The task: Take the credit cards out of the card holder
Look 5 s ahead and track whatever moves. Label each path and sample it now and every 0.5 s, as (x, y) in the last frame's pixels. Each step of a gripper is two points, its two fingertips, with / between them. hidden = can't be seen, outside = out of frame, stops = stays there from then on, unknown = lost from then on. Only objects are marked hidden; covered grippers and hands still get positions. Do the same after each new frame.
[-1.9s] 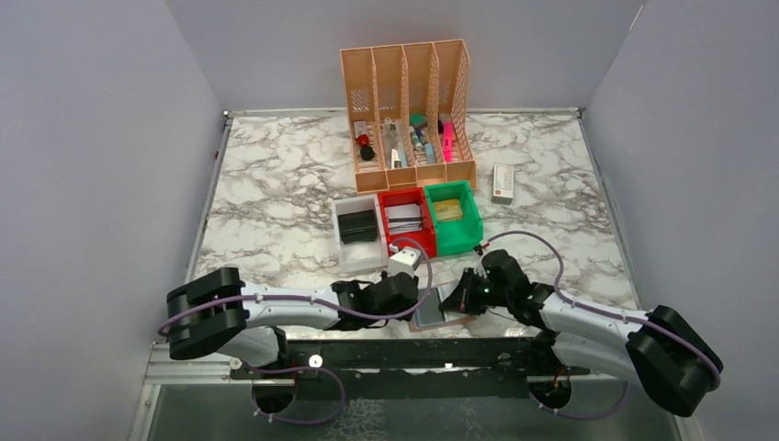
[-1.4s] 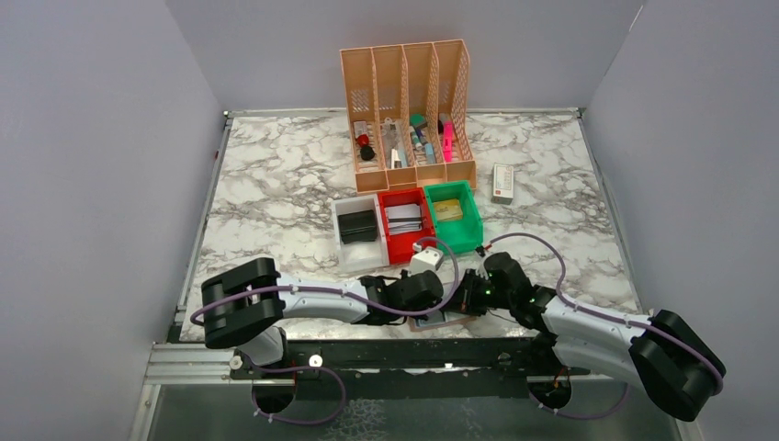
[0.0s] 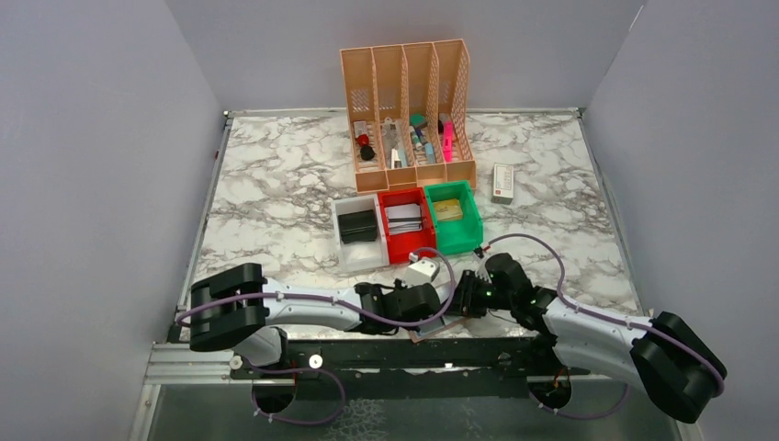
robot's left gripper: (415, 312)/(419, 313) (414, 315)/(416, 316) (421, 314)/(421, 314) (425, 312)/(425, 312) (426, 312)/(426, 312) (423, 314)/(423, 314) (404, 314)/(405, 314) (409, 301)/(423, 307) (432, 312)/(434, 314) stops
robot's right gripper: (439, 309)/(442, 310) (437, 312)/(437, 312) (443, 308)/(443, 308) (450, 304)/(450, 304) (455, 302)/(455, 302) (462, 296)/(462, 296) (458, 303)/(458, 303) (454, 305)/(454, 305) (453, 304)/(454, 305) (447, 301)/(450, 303) (445, 300)/(447, 301)

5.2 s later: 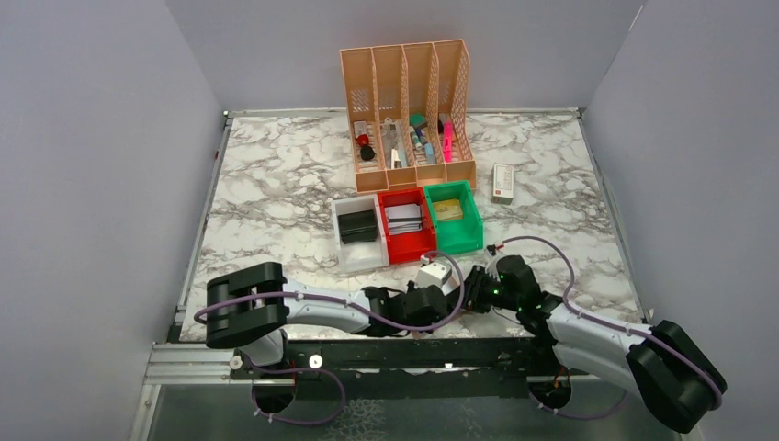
black credit card: (454, 298) (450, 298) (449, 300) (448, 301) (446, 302) (442, 306) (441, 306) (443, 306) (441, 300) (441, 283) (435, 247)
robot's left gripper: (434, 315)/(434, 315) (431, 316)/(431, 316) (431, 316)/(431, 316) (430, 317)/(430, 317) (429, 317)/(429, 317) (418, 316)/(421, 318) (417, 313)/(420, 314) (424, 313)/(424, 313) (427, 313)/(427, 313) (399, 293)/(414, 299) (330, 244)/(365, 245)
robot's right gripper: (443, 300)/(446, 302) (439, 300)/(440, 300) (443, 305)/(447, 307) (439, 303)/(441, 304) (440, 302)/(440, 302) (442, 310)/(442, 310) (441, 309)/(441, 309) (438, 312)/(439, 313) (439, 313)/(439, 313) (445, 291)/(445, 291) (438, 257)/(438, 257)

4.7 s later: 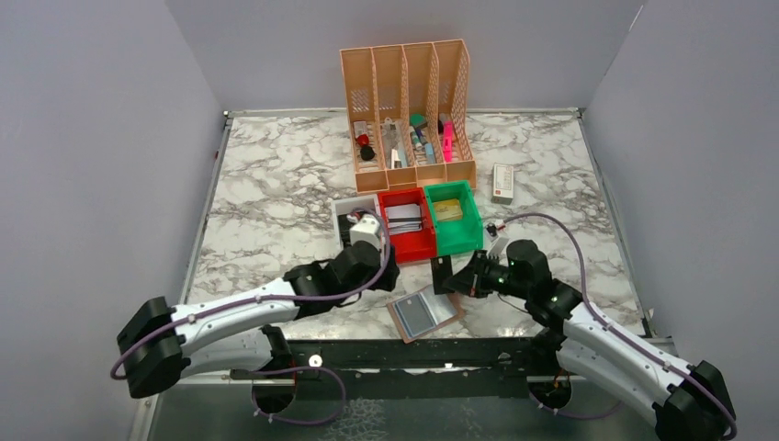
black credit card: (442, 274) (423, 237) (378, 234) (352, 229) hidden hidden hidden (360, 227) stops
robot's left gripper: (375, 265)/(398, 271) (309, 236)/(345, 232) (263, 237)/(300, 228) (256, 232)/(294, 221) (258, 233)/(295, 223) (260, 232)/(297, 223) (262, 232)/(299, 223) (265, 233)/(302, 225) stops
robot's right gripper: (444, 283)/(444, 283) (431, 241)/(431, 241) (388, 240)/(388, 240) (370, 223)/(370, 223) (366, 213)/(366, 213) (362, 211)/(363, 209) (365, 222)/(366, 214) (384, 229)/(394, 217) (414, 317)/(426, 308) (416, 322)/(428, 313) (416, 313)/(416, 313)

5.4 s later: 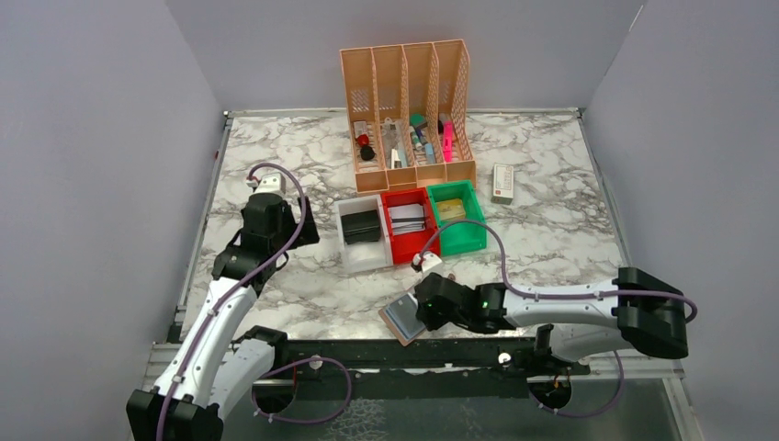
brown card holder: (414, 312) (413, 312) (411, 313) (410, 315) (409, 317) (405, 318) (404, 319) (403, 319) (398, 320) stops
robot's left gripper: (278, 230)/(314, 224) (336, 252)/(364, 255) (345, 273)/(374, 273) (351, 279)/(380, 278) (357, 279)/(386, 279) (357, 278)/(386, 277) (356, 278)/(385, 277) (356, 277)/(385, 277) stops
robot's right gripper: (417, 315)/(417, 315) (406, 317)/(421, 308) (405, 308)/(408, 307) (405, 311)/(409, 309) (395, 319)/(412, 307) (401, 312)/(401, 312) (397, 313)/(408, 305) (398, 330)/(416, 316) (398, 328)/(405, 323) (400, 325)/(400, 325) (391, 335)/(407, 321)

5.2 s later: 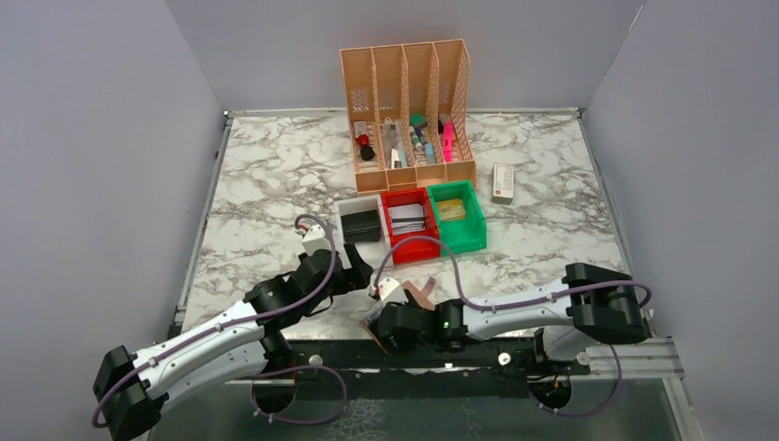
robot's right gripper: (383, 344)/(403, 324) (385, 339)/(402, 324) (380, 338)/(400, 322) (379, 337)/(401, 320) (385, 328)/(408, 315) (385, 327)/(404, 314) (388, 323)/(405, 309) (386, 332)/(402, 318) (384, 333)/(400, 319) (387, 327)/(402, 314) (384, 335)/(397, 322)

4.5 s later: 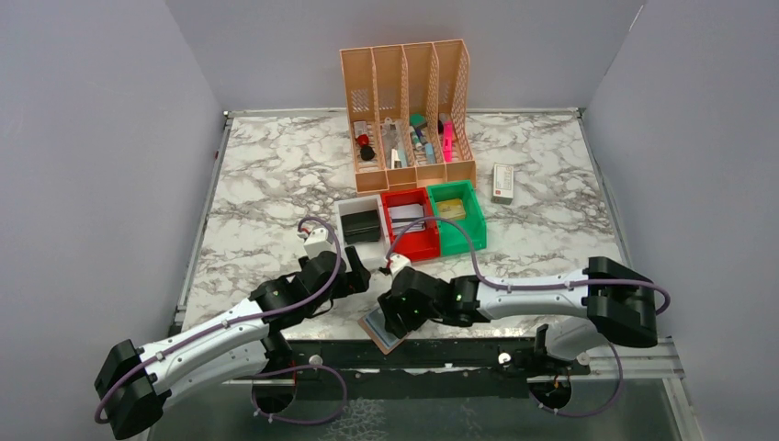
robot's left gripper: (338, 278)/(368, 273) (338, 278)/(368, 273) (338, 278)/(368, 273) (338, 279)/(368, 275) (342, 280)/(372, 276) (351, 283)/(380, 281) (369, 306)/(388, 304) (384, 308)/(394, 306) (396, 298)/(405, 297) (401, 300)/(411, 300) (390, 304)/(402, 303)
robot's right gripper: (387, 327)/(402, 314) (384, 335)/(397, 322) (378, 338)/(397, 322) (379, 336)/(396, 322) (381, 333)/(396, 322) (380, 333)/(393, 324) (382, 329)/(394, 322) (383, 329)/(397, 322) (396, 317)/(415, 308) (412, 320)/(427, 313) (410, 313)/(420, 308)

